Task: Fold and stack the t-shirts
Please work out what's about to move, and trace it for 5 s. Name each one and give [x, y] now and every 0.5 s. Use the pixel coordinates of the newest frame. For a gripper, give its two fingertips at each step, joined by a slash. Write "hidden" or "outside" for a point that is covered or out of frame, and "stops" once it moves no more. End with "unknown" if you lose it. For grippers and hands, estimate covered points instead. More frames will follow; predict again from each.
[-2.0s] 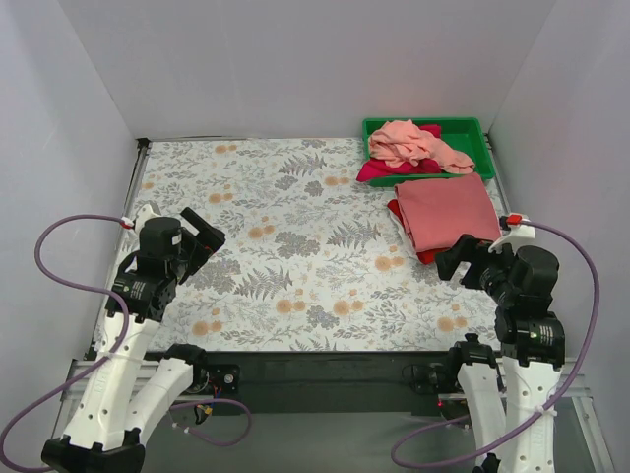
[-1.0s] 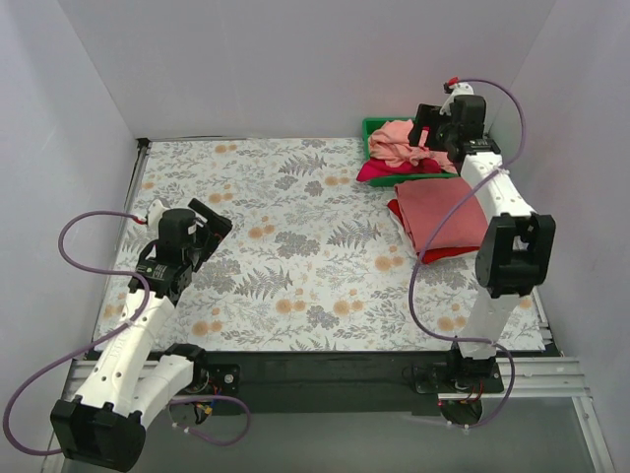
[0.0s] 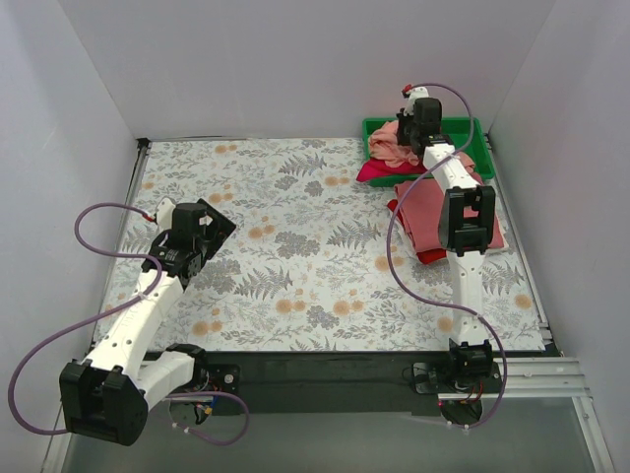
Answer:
salmon pink t-shirt: [413, 147] [418, 133] [445, 107] [379, 129] [289, 210] [315, 276] [315, 276] [315, 276] [310, 267] [287, 230] [241, 276]
robot's left gripper: [207, 251]/[230, 223] [205, 251]/[227, 223] [209, 248]/[231, 220] [212, 237]/[234, 211] [205, 251]/[226, 224] [220, 284]/[242, 256] [218, 270]/[237, 245] [230, 243]/[236, 236] [214, 209]/[215, 207] [93, 173]/[94, 171] [44, 162]/[44, 160]
robot's right gripper: [400, 133]/[400, 133] [429, 84]/[429, 84] [463, 13]/[463, 13] [365, 13]/[365, 13] [343, 98]/[343, 98] [396, 236]/[396, 236] [392, 236]/[392, 236] [388, 237]/[388, 237] [392, 224]/[392, 224] [440, 200]/[440, 200] [440, 210]/[440, 210]

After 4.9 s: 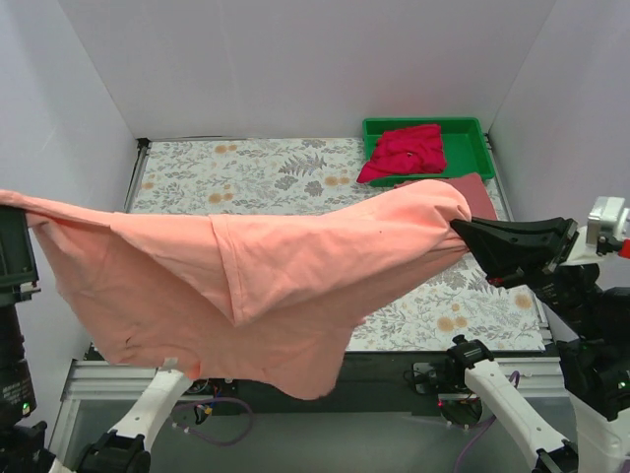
salmon pink t-shirt: [236, 276] [276, 277] [309, 278] [309, 278] [302, 276] [279, 272] [270, 270] [270, 269] [268, 249] [253, 231] [250, 228]
robot's left gripper: [17, 188]/[17, 187] [182, 193]/[204, 170] [186, 217]/[208, 188] [247, 274]/[273, 253] [229, 281]/[252, 257] [188, 288]/[203, 260] [183, 265]/[199, 235] [199, 260]/[220, 236] [198, 233]/[220, 212] [183, 217]/[203, 197] [182, 224]/[202, 196]
robot's right gripper: [455, 212]/[455, 212] [391, 260]/[412, 262] [387, 251]/[417, 251] [381, 260]/[408, 258] [385, 258]/[413, 256] [385, 260]/[414, 258] [346, 235]/[373, 227] [326, 216]/[352, 210] [332, 193]/[357, 192] [325, 181]/[349, 179] [315, 181]/[341, 168]

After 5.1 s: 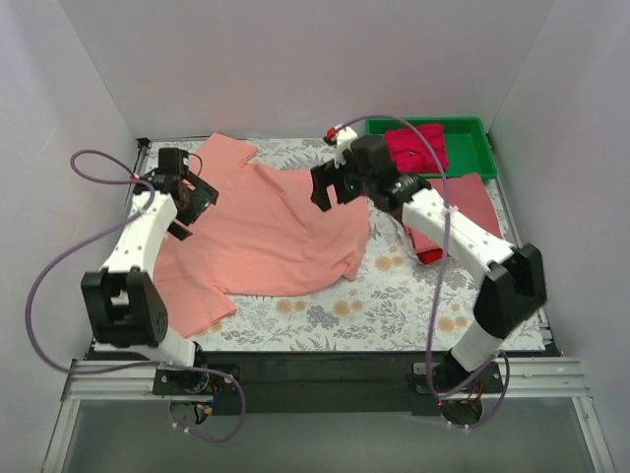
salmon pink t-shirt: [250, 228] [250, 228] [249, 228] [251, 231] [251, 235] [250, 236] [250, 236] [253, 238] [264, 244] stops
robot's left gripper: [192, 233]/[214, 204] [289, 288]/[322, 279] [302, 286]/[331, 284] [314, 282]/[316, 282] [318, 277]/[321, 277] [291, 274]/[324, 271] [235, 277]/[265, 258] [221, 274]/[246, 250] [214, 278]/[237, 252] [206, 275]/[228, 249] [207, 224]/[230, 201]
robot's right gripper: [314, 197]/[341, 183] [355, 283]/[382, 280] [347, 267]/[363, 268] [355, 264]/[355, 264] [364, 252]/[364, 252] [349, 235]/[362, 232] [358, 256]/[374, 251] [355, 253]/[357, 252] [382, 285]/[382, 285] [380, 292]/[411, 291] [327, 208]/[355, 203]

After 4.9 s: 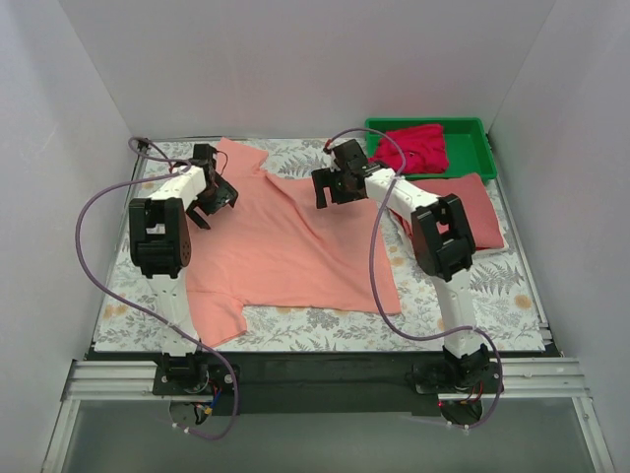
salmon pink t-shirt: [268, 245] [261, 239] [252, 228] stops
robot's left gripper: [207, 227]/[230, 206] [190, 221]/[212, 201] [183, 215]/[205, 195] [179, 220]/[201, 198] [192, 304]/[208, 271] [192, 343]/[203, 311] [189, 345]/[198, 321] [196, 329]/[199, 318] [196, 321]/[196, 319] [187, 320]/[187, 319] [181, 311]/[182, 310]
robot's right gripper: [319, 206]/[345, 199] [319, 190]/[344, 186] [320, 179]/[343, 175] [318, 178]/[341, 171] [332, 248]/[356, 236] [348, 269]/[373, 261] [351, 274]/[378, 267] [358, 275]/[384, 267] [362, 305]/[388, 297] [362, 301]/[387, 294] [361, 294]/[374, 290]

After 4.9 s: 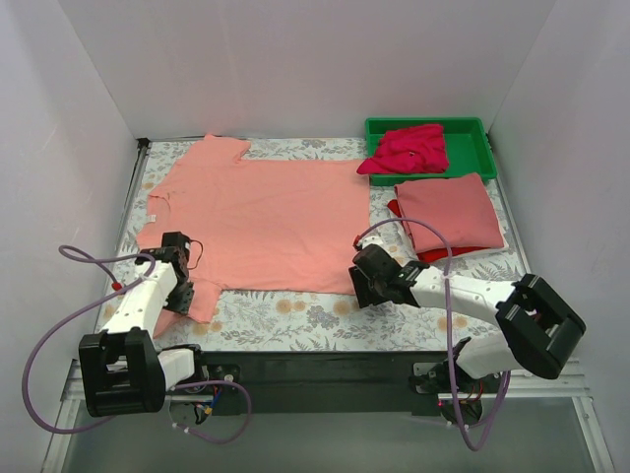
salmon pink t-shirt: [250, 227] [250, 227] [251, 219] [252, 211] [254, 205] [255, 204] [256, 204] [258, 206] [258, 209] [255, 219] [251, 230]
robot's left gripper: [183, 314]/[183, 312] [179, 304]/[180, 302] [177, 272]/[177, 270] [177, 242]/[177, 240] [181, 215]/[182, 214] [191, 195]/[200, 187] [189, 201]/[211, 183] [172, 236]/[188, 213] [172, 245]/[187, 221] [173, 263]/[187, 237] [178, 296]/[186, 266]
robot's right gripper: [360, 298]/[378, 292] [368, 290]/[369, 290] [363, 280]/[363, 280] [361, 250]/[361, 250] [366, 237]/[366, 237] [369, 232]/[370, 232] [345, 231]/[369, 225] [329, 239]/[354, 233] [335, 228]/[361, 224] [324, 226]/[350, 218] [333, 268]/[359, 261]

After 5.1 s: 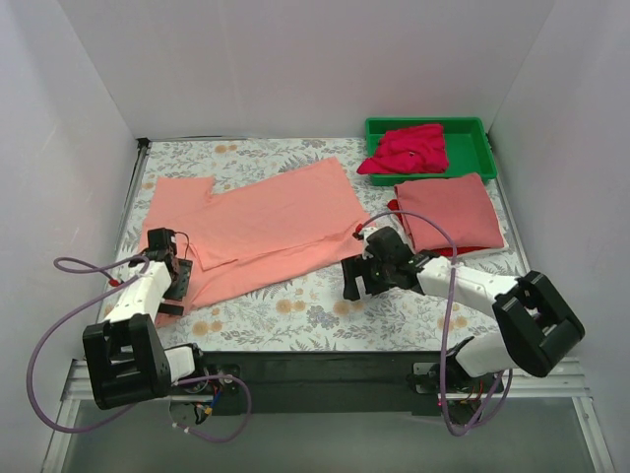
salmon pink t-shirt: [251, 231] [252, 232] [257, 236] [269, 246] [272, 249] [273, 249] [274, 250] [276, 251] stops
robot's left gripper: [180, 310]/[186, 279] [179, 282]/[186, 248] [197, 286]/[209, 253] [210, 287]/[224, 256] [213, 283]/[222, 266] [219, 276]/[223, 270] [224, 267]/[225, 265] [238, 255]/[239, 254] [244, 247]/[246, 246] [243, 237]/[261, 223] [219, 261]/[241, 238]
robot's right gripper: [344, 294]/[370, 285] [330, 234]/[356, 226] [338, 260]/[364, 253] [353, 284]/[379, 279] [353, 286]/[379, 282] [353, 286]/[379, 282] [354, 288]/[380, 284] [356, 291]/[382, 287] [357, 292]/[383, 288] stops

